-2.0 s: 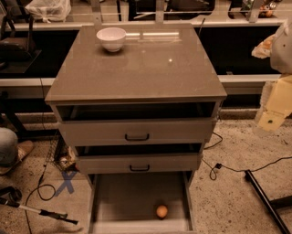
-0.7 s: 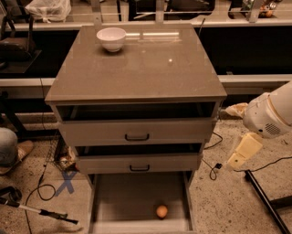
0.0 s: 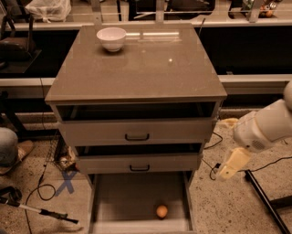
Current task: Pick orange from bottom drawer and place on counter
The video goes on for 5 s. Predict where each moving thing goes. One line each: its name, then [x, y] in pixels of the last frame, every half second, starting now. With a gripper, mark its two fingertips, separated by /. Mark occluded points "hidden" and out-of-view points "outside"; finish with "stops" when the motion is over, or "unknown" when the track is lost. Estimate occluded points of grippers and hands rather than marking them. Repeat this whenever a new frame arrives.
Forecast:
robot gripper: [219, 178]/[218, 123] [209, 196]/[211, 144] [205, 201]/[209, 153] [205, 202]/[210, 156] [204, 204]/[210, 164] [198, 212]/[205, 175] [193, 217]/[200, 179] [185, 221]/[191, 184] [178, 223]/[184, 186] [171, 225]/[176, 188] [165, 226]/[171, 189]

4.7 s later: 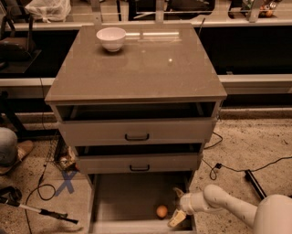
orange: [162, 211] [162, 211] [162, 211] [162, 211] [162, 211] [164, 211] [174, 208] [182, 206] [187, 201] [197, 191] [210, 181]
robot gripper: [168, 225]/[174, 188] [164, 226]/[169, 190] [162, 226]/[167, 191] [160, 225]/[164, 194] [157, 218]/[160, 202] [159, 218]/[162, 203] [170, 215]/[171, 200] [179, 214]/[178, 198] [183, 209]/[182, 193] [193, 201]/[192, 183] [208, 193]/[205, 171]

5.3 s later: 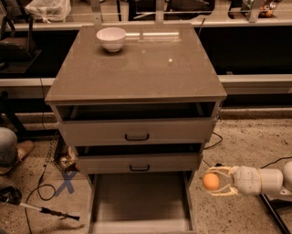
orange: [211, 181] [212, 167] [210, 148] [210, 145] [207, 134] [205, 103] [197, 84] [180, 74] [167, 69] [157, 67] [152, 66]
robot gripper: [209, 193]/[206, 171] [210, 180]/[204, 156] [209, 163]/[202, 137] [207, 159]/[201, 133] [202, 147]/[199, 122] [199, 114]/[198, 93] [190, 94]/[191, 75] [174, 84]/[175, 65] [160, 78]/[162, 60] [151, 76]/[152, 59] [146, 75]/[147, 58]

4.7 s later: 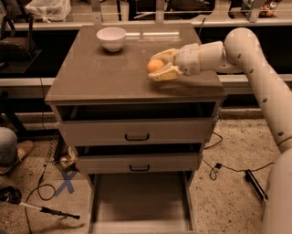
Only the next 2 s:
orange: [156, 67] [150, 66] [155, 68] [165, 71] [175, 74]
robot gripper: [149, 75]/[151, 58] [144, 75]/[146, 58] [145, 78]/[148, 55] [150, 84]/[152, 51] [154, 90]/[157, 46]

